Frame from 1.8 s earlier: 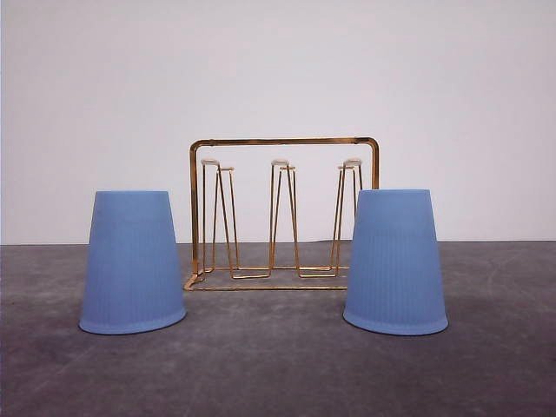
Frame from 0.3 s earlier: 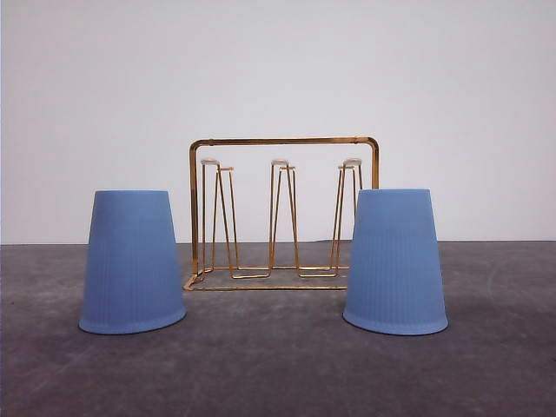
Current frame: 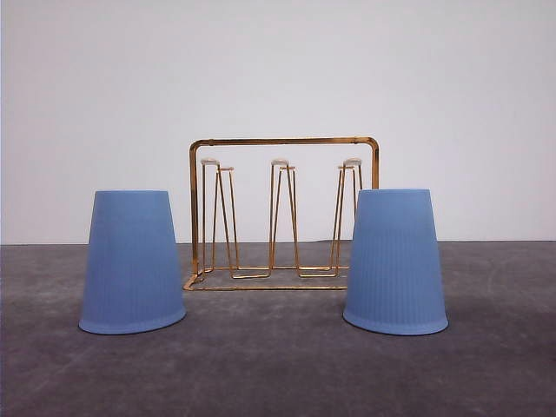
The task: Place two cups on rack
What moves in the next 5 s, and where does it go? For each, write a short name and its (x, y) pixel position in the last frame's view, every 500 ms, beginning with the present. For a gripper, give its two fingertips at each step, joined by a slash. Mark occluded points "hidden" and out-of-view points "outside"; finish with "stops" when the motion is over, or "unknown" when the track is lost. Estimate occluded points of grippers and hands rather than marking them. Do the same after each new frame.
blue ribbed cup: (132, 262) (132, 262) (132, 262) (136, 255) (144, 216) (168, 141) (190, 125) (205, 199) (207, 207) stops
left gripper: outside (64, 43)/(21, 76) (166, 139)/(105, 165) (174, 194)/(111, 209) (185, 202)/(120, 209) (204, 129)/(142, 139) (222, 115)/(165, 124) (235, 188)/(180, 195) (200, 135)/(137, 156) (132, 138)/(63, 170) (88, 151)/(18, 188)
right gripper: outside (531, 32)/(536, 40) (527, 26)/(533, 35) (529, 28)/(535, 36) (531, 30)/(536, 37) (531, 30)/(536, 37) (531, 30)/(536, 37) (531, 30)/(536, 37) (530, 29)/(535, 37) (516, 49)/(522, 58) (438, 119)/(470, 130)

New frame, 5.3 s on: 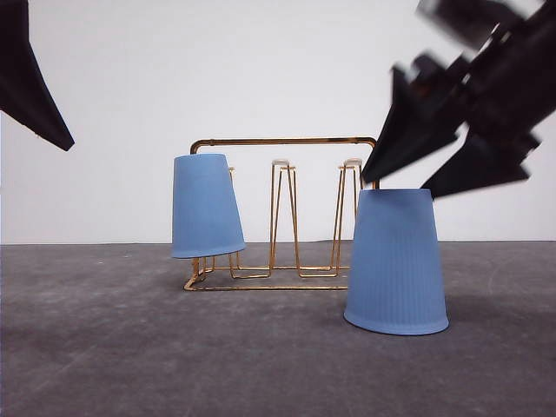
blue ribbed cup: (395, 262) (404, 251) (389, 123) (366, 130) (354, 181) (351, 205) stops
left gripper: (69, 147)/(0, 188) (69, 147)/(0, 188) (68, 149)/(0, 190) (72, 144)/(2, 185) (76, 140)/(3, 181) (76, 140)/(3, 181) (76, 140)/(3, 181) (69, 139)/(4, 175) (48, 137)/(10, 160) (27, 135)/(16, 144) outside
right gripper: (365, 178)/(424, 193) (363, 230)/(433, 235) (351, 119)/(417, 127) (334, 128)/(392, 134) (330, 168)/(388, 173) (351, 170)/(414, 180) (399, 154)/(461, 173) (429, 146)/(481, 167) (435, 144)/(466, 158) (442, 141)/(451, 150) (439, 133)/(445, 141)

